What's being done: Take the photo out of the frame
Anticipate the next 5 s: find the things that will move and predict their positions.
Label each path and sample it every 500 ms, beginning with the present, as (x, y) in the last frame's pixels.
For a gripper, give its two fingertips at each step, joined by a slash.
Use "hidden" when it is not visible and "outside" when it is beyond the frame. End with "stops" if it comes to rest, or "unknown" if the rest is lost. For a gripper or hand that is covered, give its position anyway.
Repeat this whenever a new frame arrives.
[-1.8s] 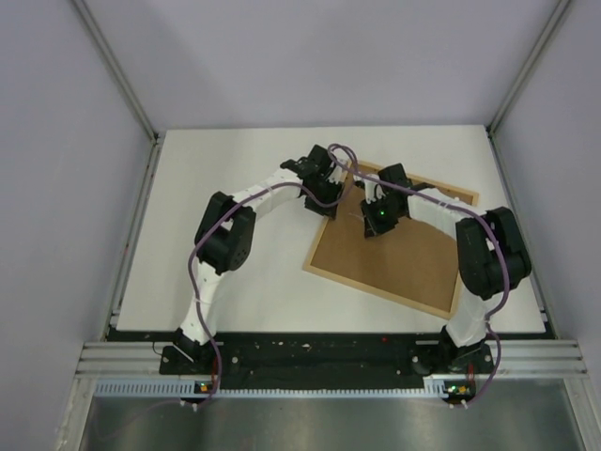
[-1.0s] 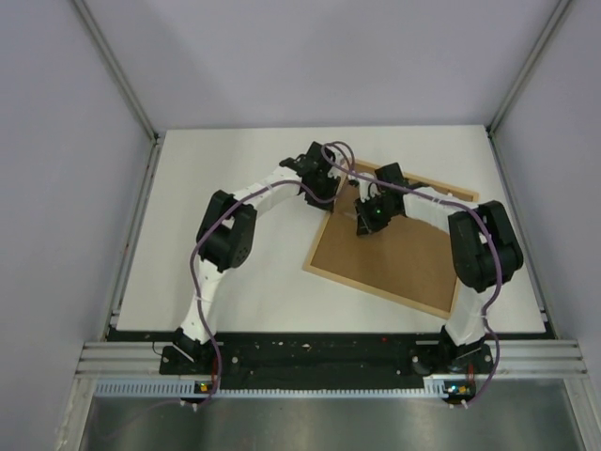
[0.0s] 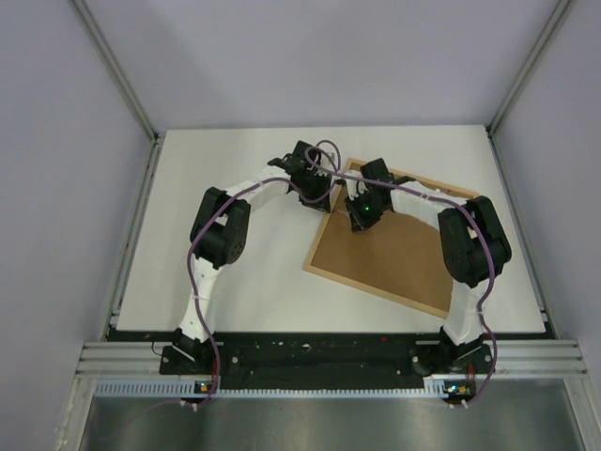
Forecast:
small screwdriver: (352, 215) (352, 215) (351, 215) (349, 215) (347, 215) (345, 215) (344, 215) (342, 214) (339, 209) (338, 203) (359, 213)
robot's right gripper: (354, 230)/(356, 229) (360, 232)/(362, 231) (355, 231)/(357, 230) (353, 231)/(355, 230) (346, 231)/(347, 230) (341, 231)/(343, 230) (339, 232)/(340, 231) (341, 229)/(342, 228) (343, 223)/(344, 221) (339, 215)/(341, 213) (369, 228)/(371, 226)

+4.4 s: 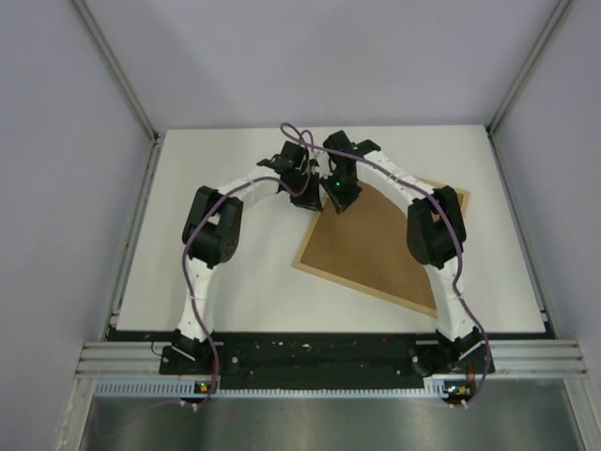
wooden picture frame: (385, 234) (391, 237) (396, 240) (400, 241) (400, 241) (400, 241) (398, 241) (396, 241) (395, 241) (395, 241) (389, 244)
small screwdriver: (335, 201) (356, 212) (378, 223) (390, 230) (388, 231) (386, 233) (386, 233) (386, 233) (390, 227) (398, 216) (394, 209)
robot's left gripper: (319, 210)/(322, 211) (327, 216)/(333, 217) (326, 209)/(339, 214) (324, 214)/(338, 220) (325, 214)/(335, 219) (328, 215)/(332, 217) (327, 215)/(331, 216) (322, 216)/(329, 217) (316, 188)/(336, 190) (319, 196)/(336, 199) (320, 207)/(327, 208)
robot's right gripper: (338, 213)/(340, 211) (367, 228)/(369, 226) (388, 249)/(390, 248) (389, 244)/(391, 243) (388, 245)/(390, 244) (387, 249)/(389, 248) (386, 250)/(388, 249) (384, 250)/(386, 249) (385, 241)/(387, 240) (397, 228)/(399, 227) (396, 227)/(398, 226)

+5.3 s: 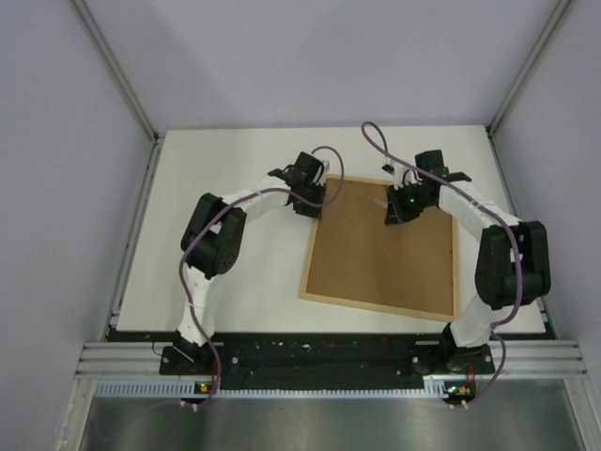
small screwdriver: (388, 206) (357, 190) (348, 195) (345, 197) (346, 198) (344, 197) (343, 196) (342, 196) (342, 196) (338, 193) (334, 191)
robot's left gripper: (313, 216)/(319, 218) (302, 191)/(317, 192) (298, 202)/(310, 200) (304, 201)/(315, 199) (307, 199)/(318, 197) (311, 199)/(321, 198) (312, 200)/(320, 199) (313, 201)/(319, 200) (315, 200)/(317, 200) stops
robot's right gripper: (386, 223)/(388, 222) (357, 204)/(359, 203) (349, 215)/(351, 214) (345, 213)/(347, 212) (350, 215)/(351, 214) (350, 210)/(351, 209) (347, 213)/(348, 211) (346, 212)/(347, 211) (344, 211)/(345, 210) (341, 208)/(342, 206) (337, 204)/(338, 202)

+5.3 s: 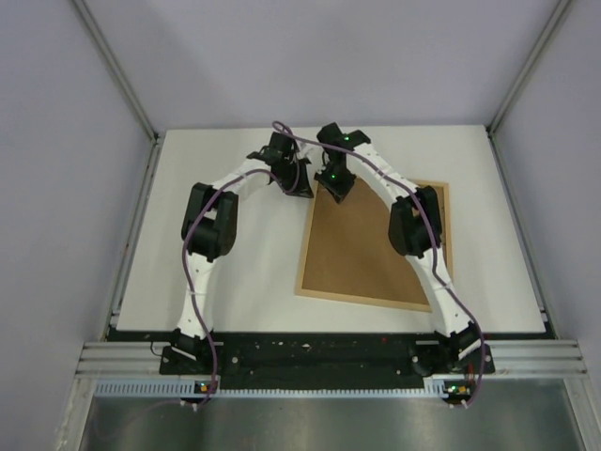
small screwdriver: (332, 190) (326, 184) (329, 193) (370, 199) (376, 211) (377, 210) (378, 210) (379, 209) (382, 206) (385, 203) (405, 198)
robot's left gripper: (313, 198)/(314, 197) (311, 197)/(311, 197) (310, 199)/(313, 198) (310, 188)/(320, 187) (317, 188)/(330, 189) (312, 189)/(326, 191) (308, 192)/(322, 196) (310, 192)/(317, 194) (312, 191)/(313, 191) (302, 192)/(320, 193) (297, 182)/(318, 183)
robot's right gripper: (336, 203)/(338, 201) (332, 194)/(333, 192) (331, 206)/(332, 204) (372, 212)/(373, 210) (379, 222)/(381, 221) (377, 224)/(379, 223) (377, 224)/(378, 223) (376, 224)/(378, 223) (375, 225)/(376, 224) (374, 226)/(376, 225) (401, 208)/(403, 207)

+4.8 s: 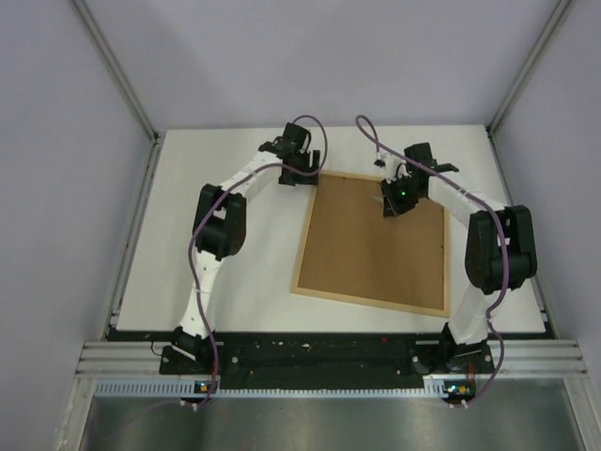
wooden picture frame: (377, 242) (377, 242) (377, 242) (377, 243) (378, 242) (377, 238) (376, 237) (376, 237) (380, 235) (397, 230) (403, 228)
small screwdriver: (387, 201) (423, 198) (437, 201) (442, 196) (423, 172) (392, 155) (412, 178) (435, 203) (427, 187) (410, 162) (391, 170)
robot's left gripper: (296, 185)/(317, 185) (304, 165)/(326, 166) (304, 171)/(324, 174) (299, 180)/(319, 184) (292, 193)/(310, 197) (282, 211)/(301, 216) (277, 165)/(298, 168) (284, 177)/(304, 181) (287, 188)/(306, 192) (292, 211)/(309, 216) (296, 221)/(314, 226)
robot's right gripper: (387, 215)/(389, 214) (433, 209)/(436, 208) (454, 214)/(456, 214) (448, 208)/(451, 208) (432, 184)/(435, 184) (389, 162)/(391, 162) (409, 160)/(411, 159) (434, 216)/(437, 215) (428, 201)/(431, 201) (409, 170)/(411, 169) (379, 187)/(381, 186)

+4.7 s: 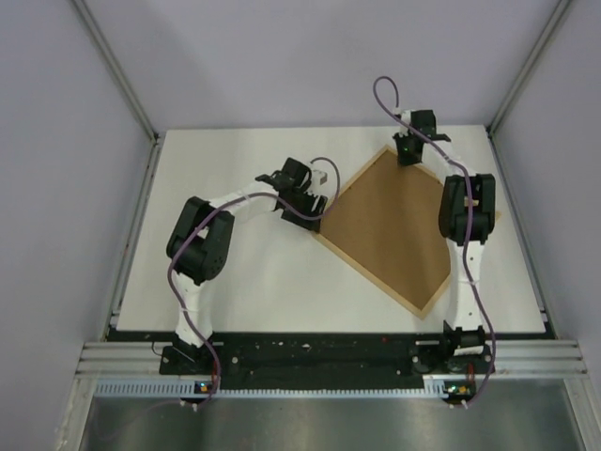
small screwdriver: (403, 154) (386, 177) (373, 199) (364, 219) (356, 228) (355, 228) (358, 229) (357, 230) (355, 230) stops
robot's left gripper: (302, 225)/(318, 231) (297, 203)/(314, 208) (313, 213)/(326, 215) (320, 230)/(333, 230) (322, 232)/(334, 232) (322, 232)/(334, 232) (322, 232)/(334, 232) (322, 232)/(334, 232) (322, 232)/(333, 232) (322, 233)/(328, 232) (322, 230)/(325, 230)
robot's right gripper: (397, 164)/(400, 163) (381, 198)/(383, 198) (372, 216)/(374, 215) (363, 239)/(365, 239) (355, 246)/(356, 246) (355, 246)/(357, 246) (359, 246)/(361, 245) (357, 247)/(359, 247) (355, 247)/(357, 246) (352, 248)/(354, 247) (349, 243)/(352, 243)

